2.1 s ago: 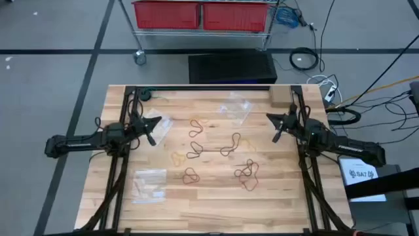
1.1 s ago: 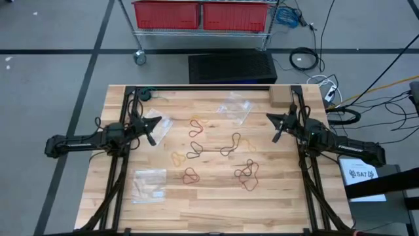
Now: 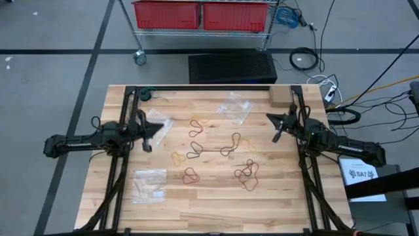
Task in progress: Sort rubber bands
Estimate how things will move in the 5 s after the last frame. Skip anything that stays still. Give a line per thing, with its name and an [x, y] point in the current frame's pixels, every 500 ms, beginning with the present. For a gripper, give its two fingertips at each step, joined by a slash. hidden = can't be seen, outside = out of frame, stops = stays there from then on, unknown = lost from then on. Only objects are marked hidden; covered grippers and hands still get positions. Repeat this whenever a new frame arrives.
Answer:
clear plastic zip bag: [149, 186] [149, 186] [149, 186] [149, 186] [149, 186] [159, 176] [159, 175] [160, 174] [160, 174] [161, 172] [175, 167]
robot's left gripper: [166, 127]/[166, 128] [175, 152]/[175, 152] [174, 173]/[174, 173] [155, 180]/[155, 180] [160, 184]/[160, 184] [171, 168]/[171, 168] [150, 193]/[150, 193] [145, 191]/[146, 193] [147, 187]/[149, 193] [149, 188]/[149, 189] [165, 179]/[165, 180]
robot's right gripper: [266, 114]/[266, 114] [266, 114]/[266, 114] [266, 114]/[266, 114] [266, 114]/[266, 114] [266, 114]/[266, 114] [266, 114]/[266, 114] [266, 114]/[266, 114] [264, 118]/[264, 118] [264, 119]/[264, 119] [263, 122]/[263, 122] [269, 133]/[269, 133]

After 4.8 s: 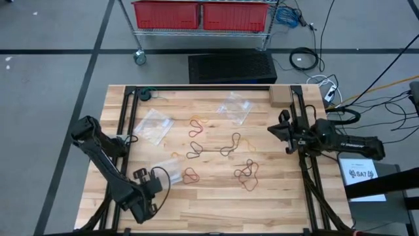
clear plastic zip bag: [166, 173] [189, 158] [204, 139] [207, 134] [207, 134] [209, 134] stops
robot's left gripper: [155, 188]/[156, 189] [178, 164]/[179, 165] [192, 140]/[193, 141] [193, 137]/[193, 138] [195, 137]/[195, 139] [197, 135]/[197, 138] [197, 132]/[198, 138] [192, 126]/[192, 132] [194, 124]/[195, 130] [196, 129]/[197, 133] [196, 130]/[196, 131]
robot's right gripper: [267, 129]/[267, 129] [262, 139]/[262, 139] [228, 140]/[227, 131] [213, 142]/[212, 135] [213, 138]/[213, 138] [218, 138]/[218, 138] [222, 138]/[222, 138] [224, 131]/[224, 131] [223, 128]/[223, 128] [222, 127]/[222, 127] [225, 126]/[225, 126]

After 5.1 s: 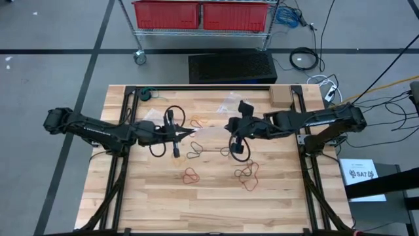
robot's left gripper: [196, 130]/[196, 131] [194, 134]/[194, 134] [196, 139]/[196, 139] stops
robot's right gripper: [225, 127]/[225, 127] [216, 132]/[218, 126] [200, 141]/[200, 135] [198, 140]/[199, 134] [198, 136]/[198, 136] [202, 138]/[202, 138] [212, 135]/[212, 135] [222, 138]/[222, 137] [229, 140]/[229, 140] [221, 136]/[221, 131] [210, 137]/[210, 137]

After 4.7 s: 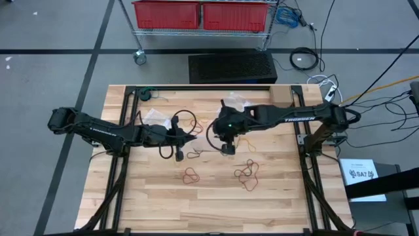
clear plastic zip bag: [209, 142] [208, 142] [207, 142] [207, 142] [206, 143] [205, 144] [204, 146] [203, 149] [203, 150] stops
robot's left gripper: [196, 137]/[196, 137] [196, 138]/[196, 138] [196, 139]/[196, 139] [196, 138]/[196, 138] [196, 139]/[196, 139] [196, 141]/[196, 141] [196, 144]/[196, 144] stops
robot's right gripper: [215, 136]/[215, 133] [209, 138]/[209, 138] [207, 134]/[207, 134] [208, 139]/[208, 139] [204, 142]/[204, 142] [200, 138]/[200, 138] [199, 146]/[199, 146] [196, 150]/[196, 147] [199, 152]/[199, 146] [195, 152]/[195, 152] [194, 151]/[194, 151]

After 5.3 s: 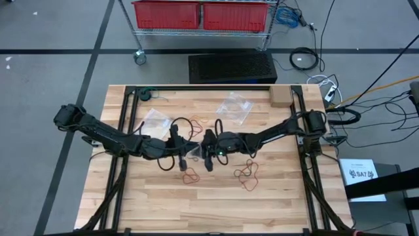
clear plastic zip bag: [201, 153] [202, 153] [206, 154] [204, 144] [201, 147] [199, 151] [198, 152] [198, 151] [198, 151] [199, 150] [200, 147]
red rubber band: [191, 176] [191, 176] [191, 176] [191, 176] [191, 176] [191, 176] [191, 176] hidden [195, 157] [198, 144] [200, 142]
robot's left gripper: [200, 143]/[200, 143] [200, 145]/[200, 145] [197, 145]/[197, 145] [193, 141]/[193, 141] [187, 142]/[187, 142] [186, 147]/[186, 147] [185, 148]/[185, 148] [185, 147]/[185, 147] [186, 146]/[186, 146] [189, 144]/[189, 144] [188, 141]/[188, 141]
robot's right gripper: [190, 153]/[191, 151] [196, 157]/[197, 148] [205, 149]/[206, 139] [210, 154]/[211, 143] [201, 180]/[202, 169] [191, 183]/[195, 171] [192, 176]/[195, 169] [194, 177]/[194, 177] [195, 163]/[195, 163] [201, 139]/[201, 139] [203, 142]/[203, 142]

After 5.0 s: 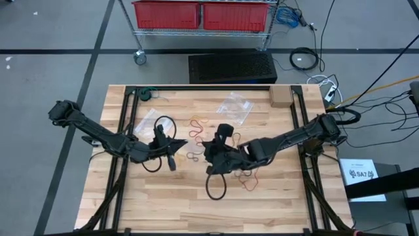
robot's right gripper: [203, 142]/[203, 142] [202, 140]/[202, 140] [198, 148]/[198, 145] [204, 142]/[206, 132] [236, 160]/[238, 152] [248, 172]/[248, 165] [245, 169]/[245, 167] [245, 169]/[245, 166] [247, 171]/[247, 171] [258, 181]/[258, 181] [257, 186]/[258, 182]

